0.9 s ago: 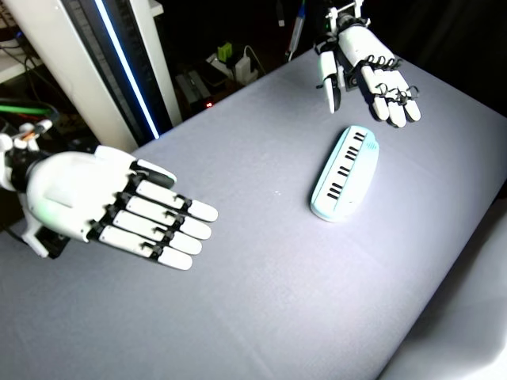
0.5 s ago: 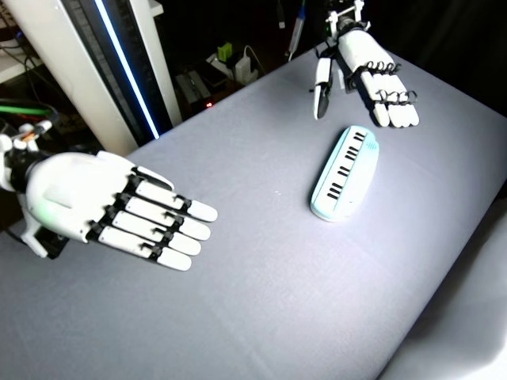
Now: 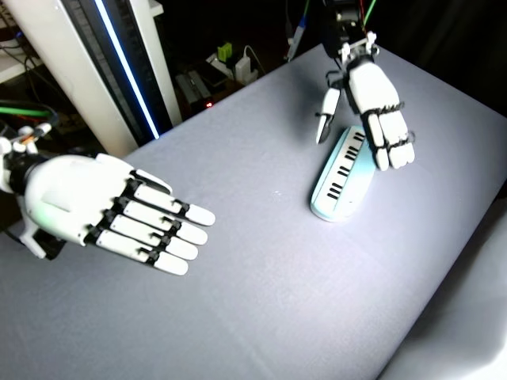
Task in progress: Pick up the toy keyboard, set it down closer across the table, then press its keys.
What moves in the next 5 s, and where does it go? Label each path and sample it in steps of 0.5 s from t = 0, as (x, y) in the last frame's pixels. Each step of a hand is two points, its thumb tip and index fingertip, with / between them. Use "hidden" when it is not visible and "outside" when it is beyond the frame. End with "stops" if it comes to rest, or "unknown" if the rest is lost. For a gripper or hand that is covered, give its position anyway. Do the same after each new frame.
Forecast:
light blue toy keyboard: (345, 173) (346, 173) (347, 173) (337, 168) (293, 198) (249, 229) (240, 235) stops
left robot hand: (170, 193)/(214, 220) (170, 194)/(213, 221) (169, 195)/(212, 222) (171, 192)/(215, 220) (171, 174)/(216, 199) (172, 155)/(217, 178) (170, 144)/(216, 163) (202, 184)/(250, 202) (215, 190)/(253, 220) (206, 182)/(250, 212) (196, 184)/(243, 207)
right robot hand: (319, 142)/(383, 169) (321, 151)/(379, 181) (323, 159)/(374, 193) (313, 154)/(360, 188) (276, 178)/(307, 224) (239, 203)/(254, 259) (230, 185)/(251, 246) (311, 123)/(371, 134) (336, 108)/(403, 106) stops

